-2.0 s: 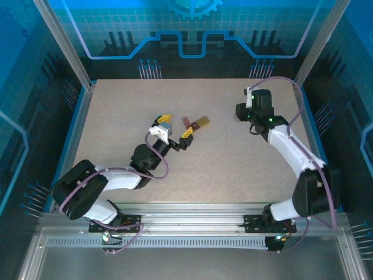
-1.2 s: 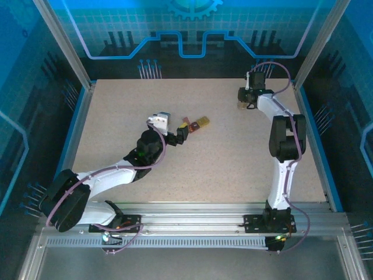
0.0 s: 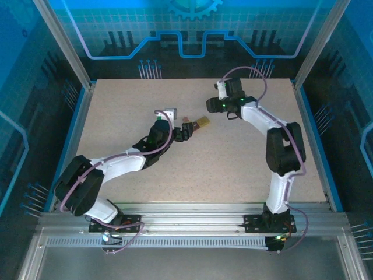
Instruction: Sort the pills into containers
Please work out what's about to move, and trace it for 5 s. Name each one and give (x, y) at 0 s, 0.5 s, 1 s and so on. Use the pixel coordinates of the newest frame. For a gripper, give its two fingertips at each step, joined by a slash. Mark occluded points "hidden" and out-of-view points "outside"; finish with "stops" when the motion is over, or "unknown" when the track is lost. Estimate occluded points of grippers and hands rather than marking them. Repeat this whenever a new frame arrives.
red and yellow pill organizer: (198, 124) (198, 124) (198, 125) (202, 134) (202, 138) stops
robot's left gripper: (172, 122)/(189, 123) (175, 126)/(190, 127) (174, 126)/(189, 126) (175, 126)/(188, 126) (180, 127)/(191, 127) (183, 130)/(192, 129) (188, 141)/(195, 139) (189, 141)/(195, 140) (192, 140)/(198, 138) (196, 138)/(201, 137) (198, 137)/(202, 136)
robot's right gripper: (209, 105)/(220, 103) (199, 115)/(209, 113) (198, 120)/(206, 119) (203, 129)/(210, 128) (207, 136)/(216, 133) (206, 134)/(214, 133) (213, 125)/(218, 125) (215, 128)/(219, 129) (214, 127)/(219, 128) (213, 127)/(217, 128) (210, 127)/(213, 128)

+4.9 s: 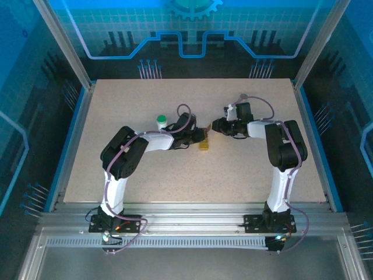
robot's left gripper: (198, 137)/(202, 136) (198, 137)/(202, 136) (198, 137)/(202, 136) (198, 137)/(202, 136) (196, 132)/(201, 131) (156, 119)/(175, 121) (125, 129)/(147, 126) (129, 131)/(148, 126) (166, 141)/(180, 138) (186, 148)/(194, 144) (195, 145)/(199, 143)
robot's right gripper: (211, 127)/(214, 128) (205, 127)/(210, 128) (205, 129)/(210, 129) (204, 128)/(209, 129) (208, 121)/(213, 122) (235, 133)/(251, 130) (242, 133)/(258, 132) (215, 135)/(228, 133) (201, 129)/(212, 127) (200, 129)/(210, 128) (199, 133)/(209, 131)

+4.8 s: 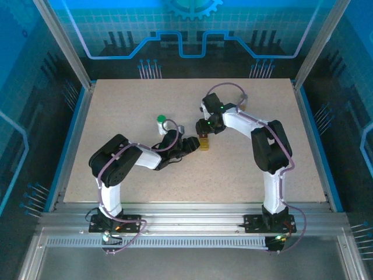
robot's left gripper: (192, 146)/(198, 143) (197, 146)/(200, 144) (198, 146)/(201, 144) (197, 147)/(201, 144) (177, 135)/(182, 133) (174, 135)/(182, 135) (175, 131)/(184, 132) (181, 131)/(190, 137) (191, 126)/(198, 139) (192, 133)/(196, 145) (193, 134)/(196, 144)
robot's right gripper: (200, 131)/(209, 130) (198, 133)/(208, 131) (198, 133)/(207, 131) (201, 135)/(209, 134) (194, 140)/(199, 135) (209, 137)/(217, 135) (210, 143)/(217, 145) (208, 139)/(213, 140) (207, 135)/(212, 136) stops

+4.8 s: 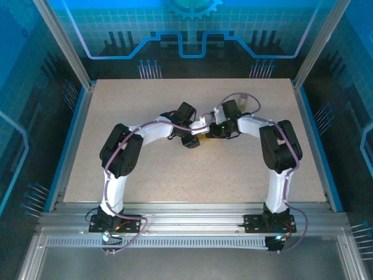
robot's left gripper: (193, 133)/(197, 144) (193, 136)/(195, 143) (193, 136)/(195, 141) (187, 127)/(192, 132) (186, 129)/(192, 134) (189, 124)/(196, 129) (176, 96)/(190, 101) (149, 115)/(167, 114) (154, 121)/(165, 119) (154, 124)/(163, 124) (187, 133)/(196, 135)
robot's right gripper: (205, 136)/(209, 136) (205, 136)/(209, 136) (205, 136)/(209, 136) (205, 135)/(209, 135) (205, 135)/(209, 135) (208, 135)/(212, 135) (213, 130)/(219, 131) (211, 127)/(222, 123) (214, 130)/(225, 126) (214, 131)/(226, 126) (222, 129)/(235, 126)

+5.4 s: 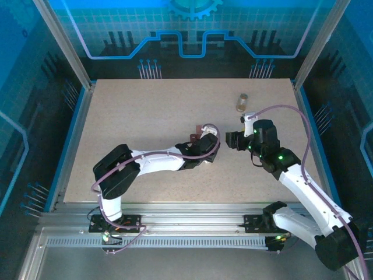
white pill bottle with green cap: (207, 153) (206, 153) (206, 153) (204, 153) (202, 153) (200, 154) (198, 156) (199, 158) (199, 158) (198, 156) (199, 145)
robot's left gripper: (204, 144)/(213, 148) (189, 130)/(206, 134) (162, 139)/(178, 145) (160, 135)/(176, 141) (156, 134)/(173, 140) (148, 136)/(166, 140) (139, 135)/(158, 138) stops
robot's right gripper: (228, 133)/(242, 130) (228, 137)/(242, 134) (207, 148)/(221, 144) (202, 152)/(216, 149) (202, 156)/(210, 151) (200, 159)/(198, 150) (203, 163)/(195, 151) (192, 141)/(196, 125) (192, 152)/(210, 143) (192, 157)/(207, 152) (197, 162)/(205, 158)

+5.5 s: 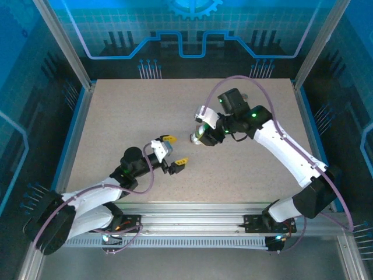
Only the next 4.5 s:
white pill bottle with green cap: (199, 135) (198, 153) (198, 155) (198, 155) (200, 147) (200, 136) (199, 130) (199, 127) stops
robot's left gripper: (177, 141)/(187, 158) (192, 143)/(195, 165) (201, 151)/(201, 165) (201, 152)/(202, 165) (199, 146)/(202, 158) (197, 136)/(202, 146) (196, 130)/(203, 139) (198, 129)/(204, 137) stops
robot's right gripper: (200, 139)/(204, 130) (203, 158)/(198, 146) (202, 161)/(197, 149) (202, 160)/(197, 149) (206, 158)/(200, 135) (207, 123)/(219, 111) (201, 118)/(214, 118) (195, 121)/(206, 120) (195, 122)/(207, 121) (199, 119)/(206, 119)

